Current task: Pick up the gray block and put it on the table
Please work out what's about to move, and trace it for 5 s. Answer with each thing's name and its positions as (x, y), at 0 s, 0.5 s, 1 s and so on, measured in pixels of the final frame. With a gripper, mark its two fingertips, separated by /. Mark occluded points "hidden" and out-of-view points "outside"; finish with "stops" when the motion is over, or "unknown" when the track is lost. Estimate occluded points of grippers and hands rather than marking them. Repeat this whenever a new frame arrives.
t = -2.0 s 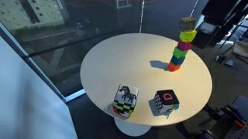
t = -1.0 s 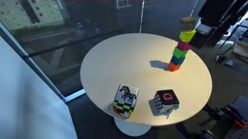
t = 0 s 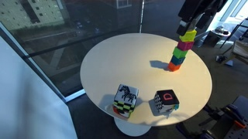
gripper: (200, 29)/(182, 35) (199, 20)/(181, 26) (201, 16)/(182, 22) (200, 14)/(180, 19) (195, 16)/(176, 21) (191, 16)/(173, 20) (191, 13)/(174, 18) (196, 9)/(178, 15) (197, 11)/(179, 17) stops

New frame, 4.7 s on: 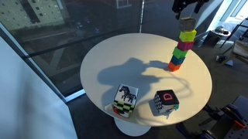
gripper: (196, 12)/(178, 18) (196, 13)/(178, 19) (197, 13)/(179, 18) (198, 13)/(180, 19) (197, 16)/(180, 21) (197, 17)/(180, 23) (194, 22)/(182, 26) (194, 22)/(184, 25) (196, 20)/(186, 23) (193, 20)/(184, 23) (192, 23)/(183, 25)

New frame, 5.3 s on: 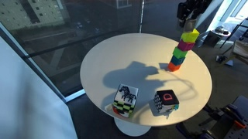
gray block: (186, 26) (182, 34) (177, 42) (174, 49) (174, 51) (173, 52) (170, 59) (166, 65) (162, 70) (160, 74) (158, 76)
gripper: (191, 24)/(182, 26) (188, 29)/(179, 33) (182, 39)/(174, 43) (179, 47)/(171, 50) (179, 48)/(171, 52) (179, 49)/(171, 53) (175, 55)/(168, 59) (170, 62)/(163, 66) (167, 67)/(160, 71) (164, 71)/(157, 75) (162, 72)/(155, 76)

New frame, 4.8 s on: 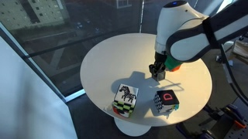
gripper: (162, 72)/(156, 75) (162, 73)/(155, 76) (164, 72)/(153, 77) (165, 70)/(153, 76) (170, 69)/(158, 76) (179, 67)/(168, 76) (187, 63)/(175, 72) (190, 56)/(177, 63) (193, 49)/(180, 56) (199, 43)/(185, 50) (203, 39)/(189, 46)

